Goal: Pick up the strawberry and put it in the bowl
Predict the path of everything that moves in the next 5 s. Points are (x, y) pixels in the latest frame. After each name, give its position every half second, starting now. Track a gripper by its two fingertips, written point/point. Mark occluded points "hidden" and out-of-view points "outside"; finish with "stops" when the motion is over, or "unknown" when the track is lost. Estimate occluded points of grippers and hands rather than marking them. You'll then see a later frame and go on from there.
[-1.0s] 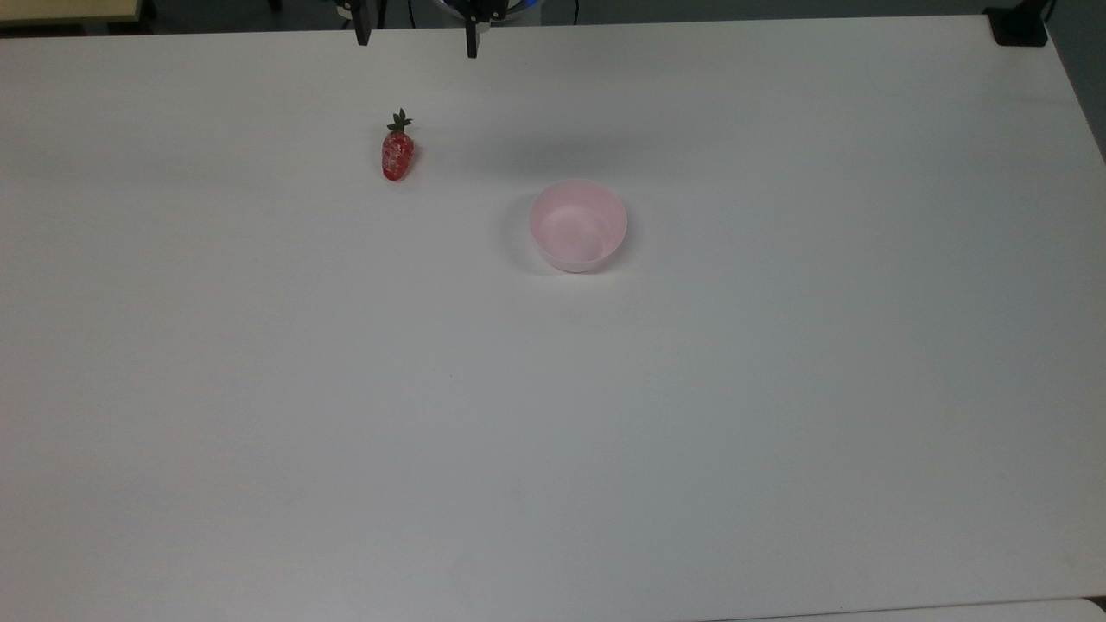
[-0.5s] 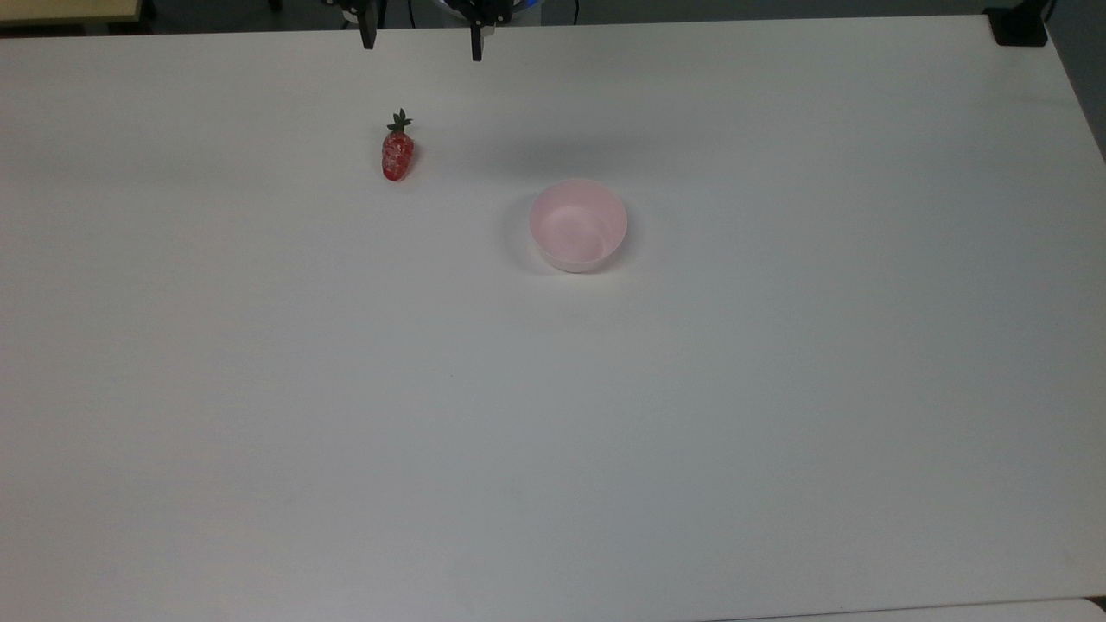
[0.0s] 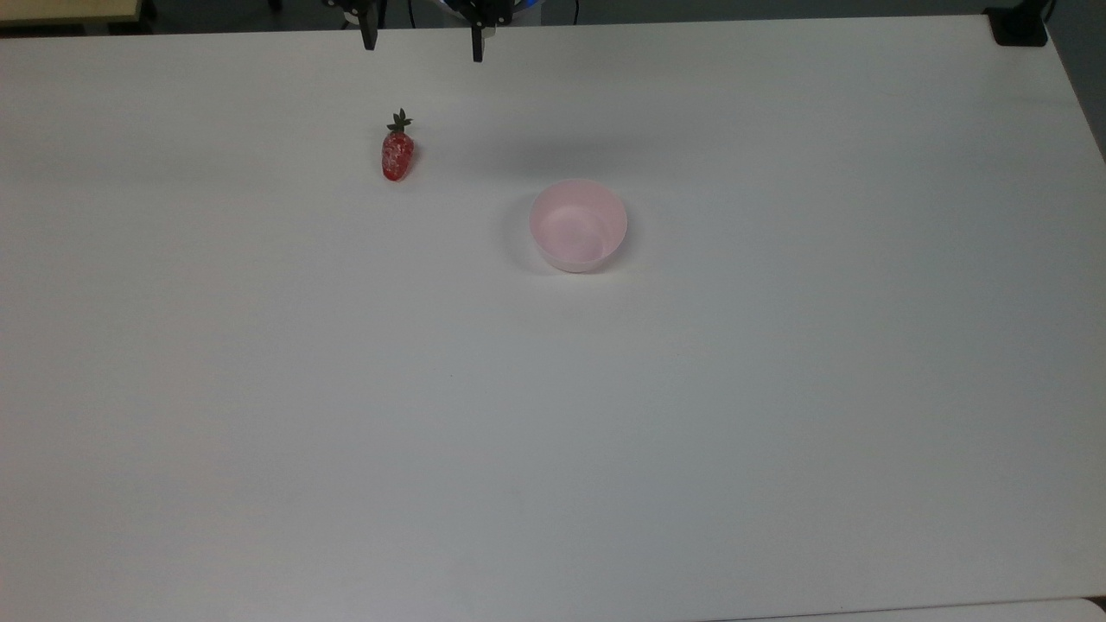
red toy strawberry: (397, 150) (397, 150) (397, 150) (397, 150) (397, 150) (398, 151) (399, 152) (425, 142) (495, 147) (551, 205) (560, 228)
gripper: (375, 29)/(473, 41) (375, 29)/(472, 40) (335, 37)/(426, 37) (340, 104)/(415, 112) (361, 142)/(428, 157) (372, 157)/(423, 169) (383, 165)/(414, 172) (399, 154)/(429, 160) (479, 158)/(512, 163) (537, 219)/(568, 227) (542, 234)/(577, 243)

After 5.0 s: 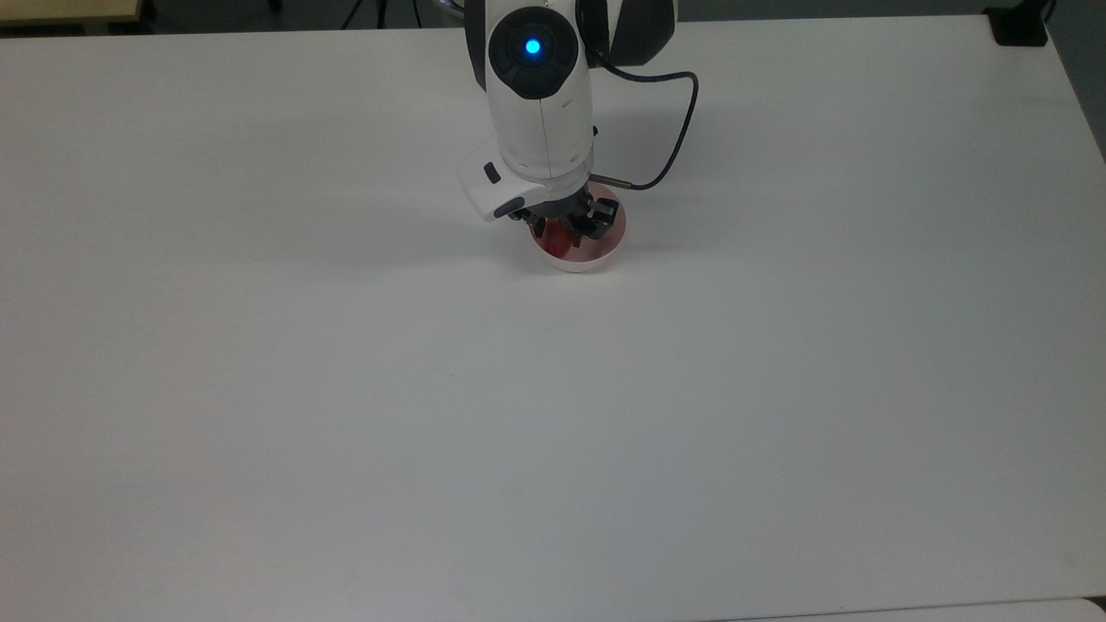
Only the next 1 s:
gripper: (542, 234)/(577, 243) (520, 200)/(594, 219) (469, 40)/(554, 63)

